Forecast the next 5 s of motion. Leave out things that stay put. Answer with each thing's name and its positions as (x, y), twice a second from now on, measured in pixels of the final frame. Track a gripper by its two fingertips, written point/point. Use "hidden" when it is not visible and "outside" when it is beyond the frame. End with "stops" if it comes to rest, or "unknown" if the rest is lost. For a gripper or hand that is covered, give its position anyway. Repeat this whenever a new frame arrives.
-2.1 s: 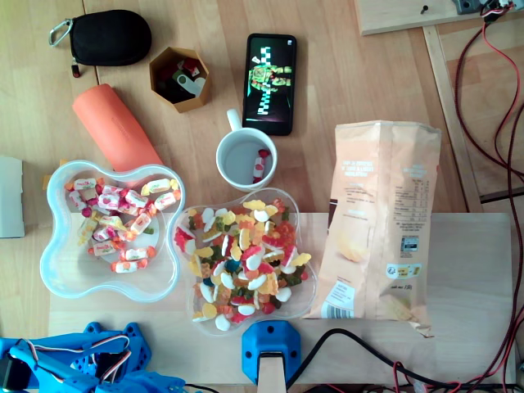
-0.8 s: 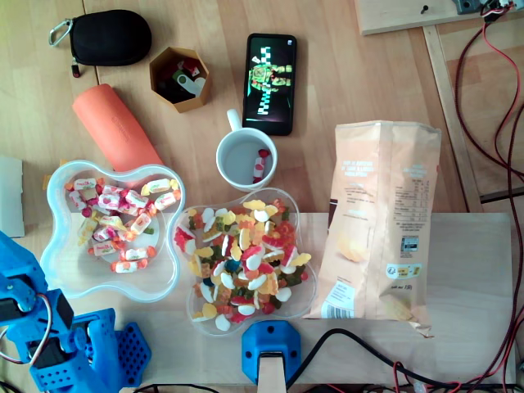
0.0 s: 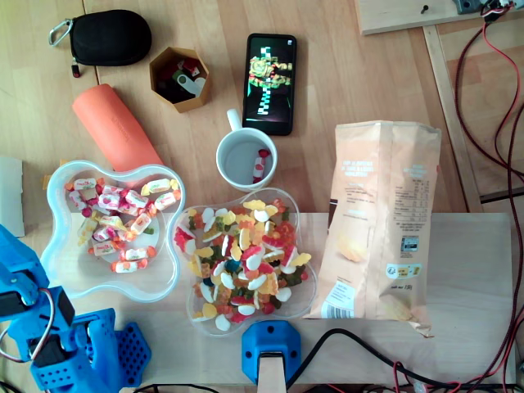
gripper: outside outside (24, 218)/(22, 205) (67, 229)/(68, 214) (84, 241)/(86, 225) (108, 215)/(105, 199) (113, 225)/(108, 210) (116, 237)/(112, 222) (105, 237)/(99, 223) (108, 234)/(102, 220) (108, 234)/(102, 220)

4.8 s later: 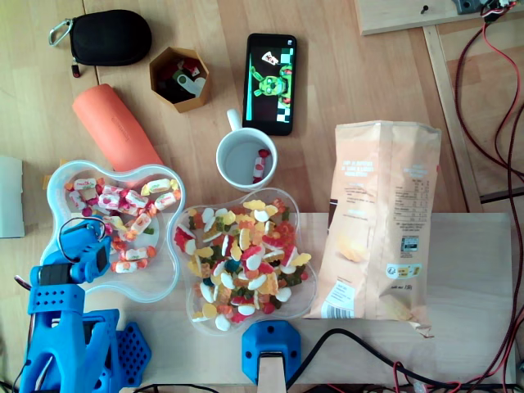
pink wrapped candy: (105, 233) (104, 232) (103, 232) (99, 228) (90, 211) (81, 187) (88, 167) (153, 186) (183, 205) (193, 200) (207, 183)
gripper: (108, 234)/(102, 220) (107, 232)/(101, 219) (109, 237)/(106, 230) (108, 237)/(106, 230) (100, 211)/(97, 205) (84, 181)/(80, 175) (103, 164)/(99, 159) (160, 182)/(159, 177) (195, 206)/(194, 202) (195, 206)/(195, 202) (218, 187)/(220, 183)

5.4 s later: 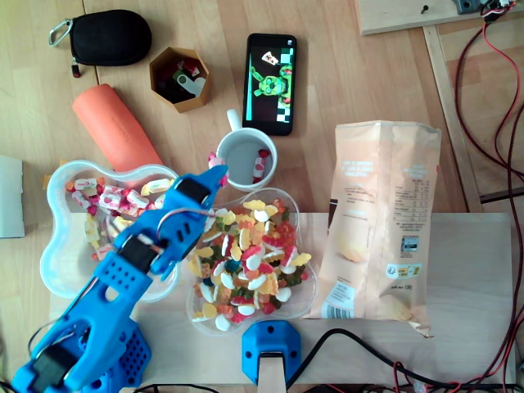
pink wrapped candy: (218, 170) (223, 162) (224, 158) (226, 159) (242, 164) (251, 163) (239, 151) (240, 152) (244, 156) (248, 159) (248, 159)
gripper: (225, 172)/(227, 168) (231, 161)/(234, 156) (230, 162)/(233, 158) (232, 163)/(235, 159) (251, 172)/(255, 168) (256, 169)/(259, 165) (245, 156)/(248, 152) (246, 157)/(249, 153) (246, 157)/(252, 150) (246, 157)/(253, 149) (208, 133)/(212, 123)

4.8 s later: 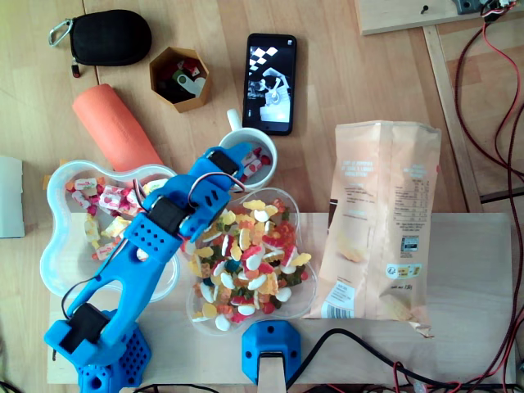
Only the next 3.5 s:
gripper: (240, 153)/(247, 144) (137, 104)/(137, 95) (10, 109)/(6, 102) (24, 185)/(19, 180) (16, 179)/(12, 179) (2, 184)/outside (2, 195)/outside (5, 193)/(1, 196)

